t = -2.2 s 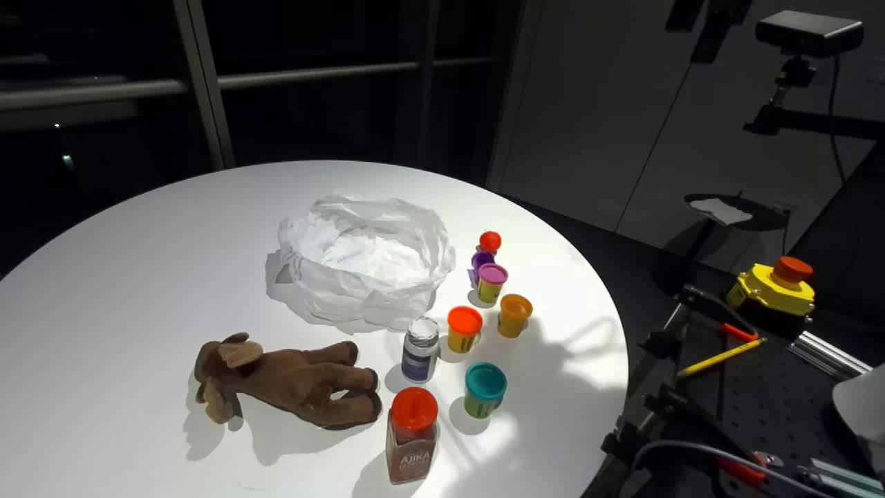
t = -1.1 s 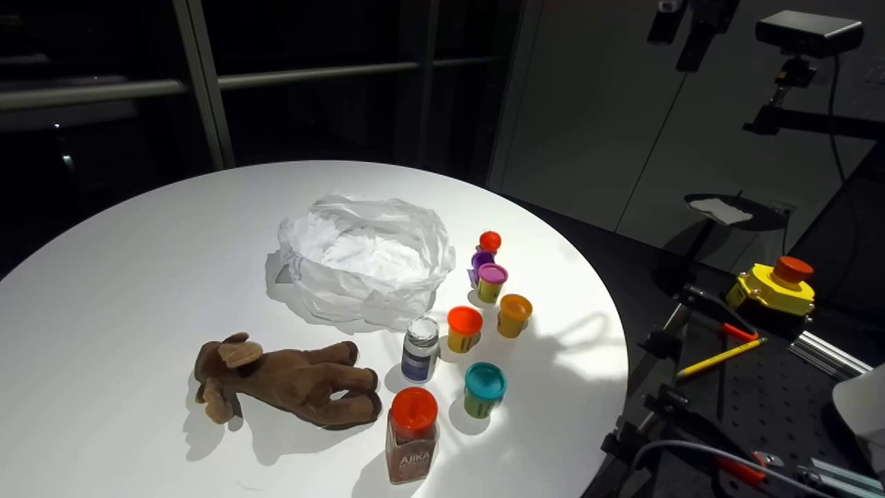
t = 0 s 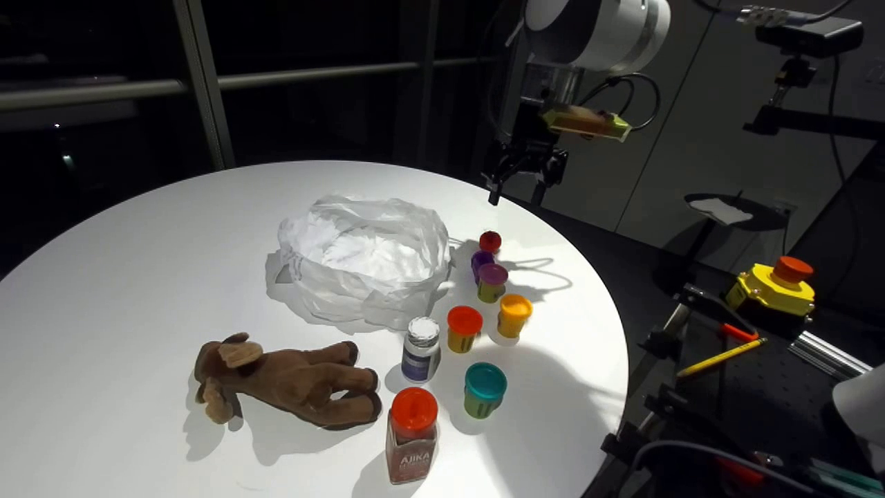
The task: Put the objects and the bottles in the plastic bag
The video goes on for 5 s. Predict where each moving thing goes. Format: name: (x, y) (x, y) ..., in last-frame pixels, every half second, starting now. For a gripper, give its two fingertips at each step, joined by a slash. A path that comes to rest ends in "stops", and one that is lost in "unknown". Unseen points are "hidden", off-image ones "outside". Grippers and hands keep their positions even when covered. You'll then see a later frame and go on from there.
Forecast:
small red ball: (489, 242) (489, 242) (489, 242) (487, 236) (477, 208) (467, 180) (451, 169) (423, 207) (394, 244) (391, 252) (391, 255)
gripper: (534, 205)/(495, 205) (516, 223)/(480, 224) (510, 230)/(474, 231) (512, 238)/(476, 239) (504, 243)/(484, 243) (494, 215)/(474, 213) (458, 159)/(435, 155) (411, 224)/(386, 226) (398, 246)/(375, 250) (404, 237)/(373, 243) (466, 197)/(426, 203)

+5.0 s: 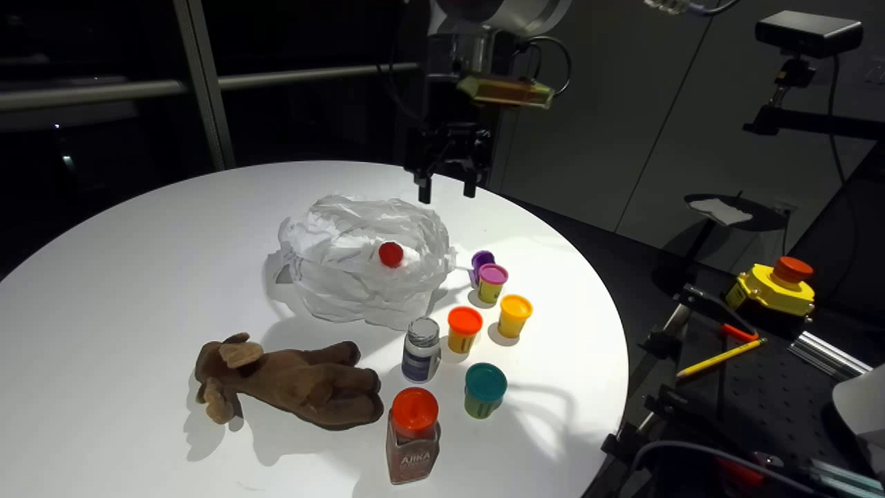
purple plastic toy: (484, 267) (484, 267) (484, 267) (484, 267) (484, 267) (484, 267) (484, 266) (482, 258) (468, 223) (442, 202) (423, 238)
gripper: (466, 197)/(426, 203) (549, 187)/(516, 188) (523, 230)/(484, 224) (514, 236)/(476, 232) (516, 243)/(478, 240) (511, 255)/(472, 252) (505, 266)/(471, 264) (493, 264)/(472, 261) (479, 219)/(458, 215) (446, 194)/(423, 190) (431, 241)/(407, 240)

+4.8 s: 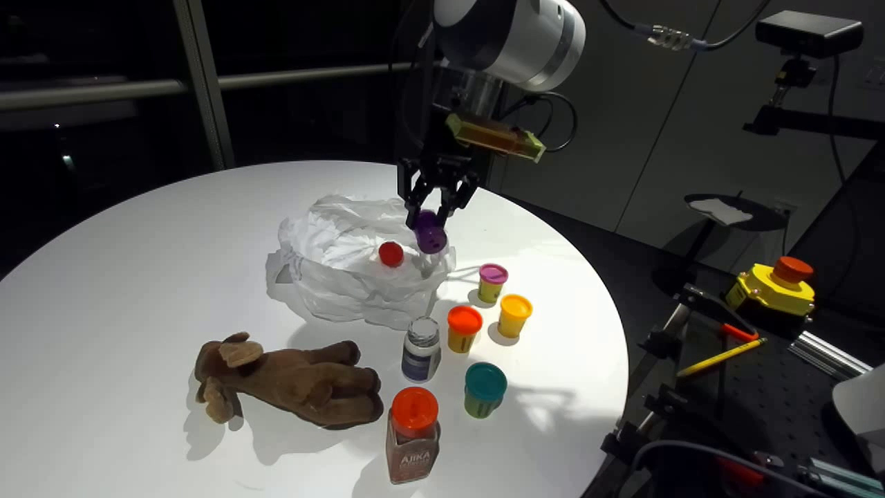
purple plastic toy: (430, 232) (414, 245) (417, 251) (419, 263) stops
play dough tub with pink lid: (491, 284) (491, 284) (491, 284) (491, 284) (491, 284) (491, 284) (491, 284) (491, 282) (492, 279) (481, 242) (444, 223)
gripper: (437, 228)/(413, 226) (421, 240)/(397, 239) (426, 246)/(404, 245) (428, 238)/(391, 239) (464, 186)/(423, 189) (536, 215)/(506, 224) (521, 242)/(492, 255) (514, 267)/(486, 283) (499, 271)/(483, 281) (490, 231)/(472, 238) (452, 211)/(431, 219)

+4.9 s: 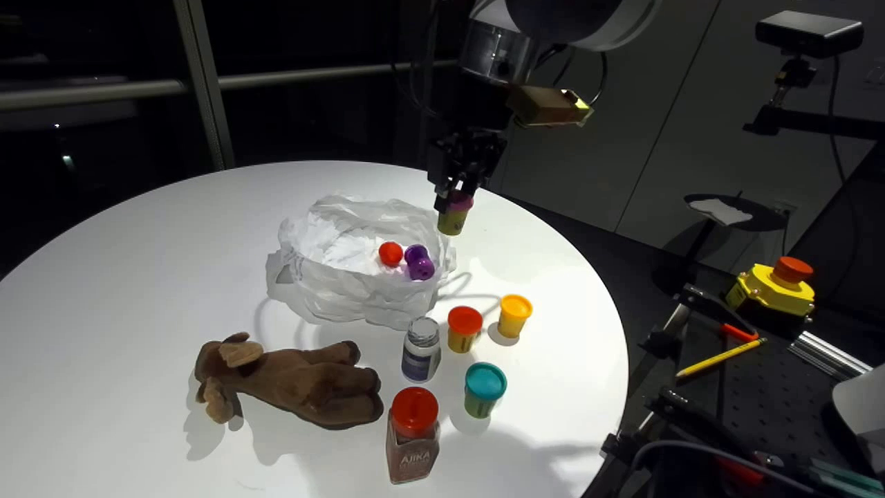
play dough tub with pink lid: (454, 213) (419, 251) (392, 251) (376, 249) (376, 267) stops
gripper: (463, 204)/(442, 211) (427, 240)/(406, 250) (401, 244)/(378, 253) (386, 239)/(363, 247) (385, 260)/(364, 268) (397, 239)/(359, 252) (467, 212)/(433, 221) (536, 238)/(518, 252) (547, 274)/(533, 297) (528, 288)/(513, 315) (524, 293)/(512, 315)

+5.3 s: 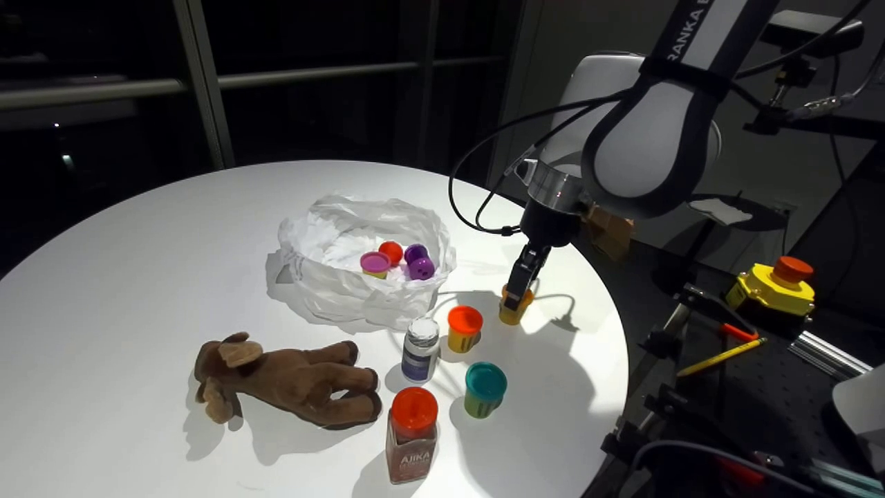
play dough tub with yellow-orange lid: (514, 303) (476, 248) (438, 194) (423, 203) (407, 213) (401, 224) stops
gripper: (520, 292)/(511, 307) (504, 239)/(491, 251) (447, 184)/(430, 192) (405, 197)/(386, 204) (400, 201)/(382, 208) (413, 221)/(395, 227) (413, 206)/(383, 214) (435, 171)/(398, 173) (500, 225)/(465, 232) (528, 279)/(508, 306) (511, 284)/(494, 317)

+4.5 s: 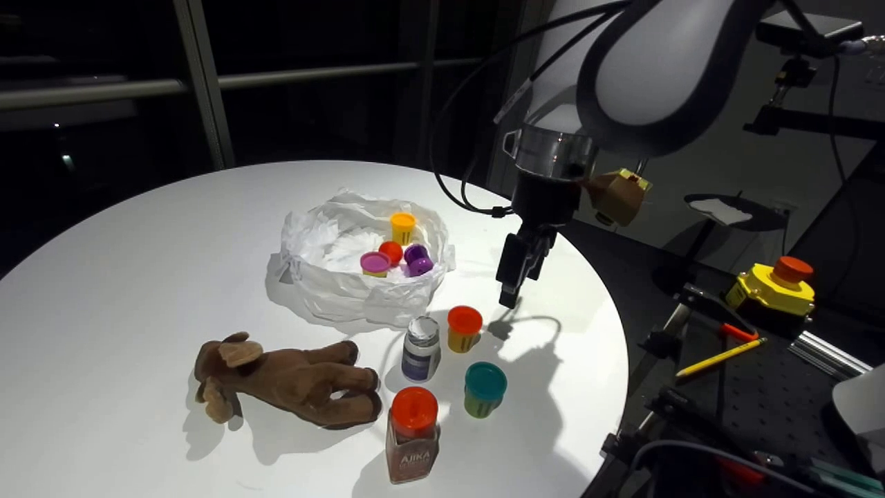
play dough tub with red lid: (463, 329) (463, 329) (463, 329) (466, 329) (478, 330) stops
gripper: (529, 278)/(508, 305) (511, 283)/(495, 316) (501, 299)/(486, 334) (476, 314)/(459, 352) (466, 298)/(448, 334) (478, 291)/(461, 326) (481, 289)/(464, 324) (483, 291)/(466, 327) (486, 297)/(469, 332) (498, 300)/(480, 331) (485, 310)/(474, 333)

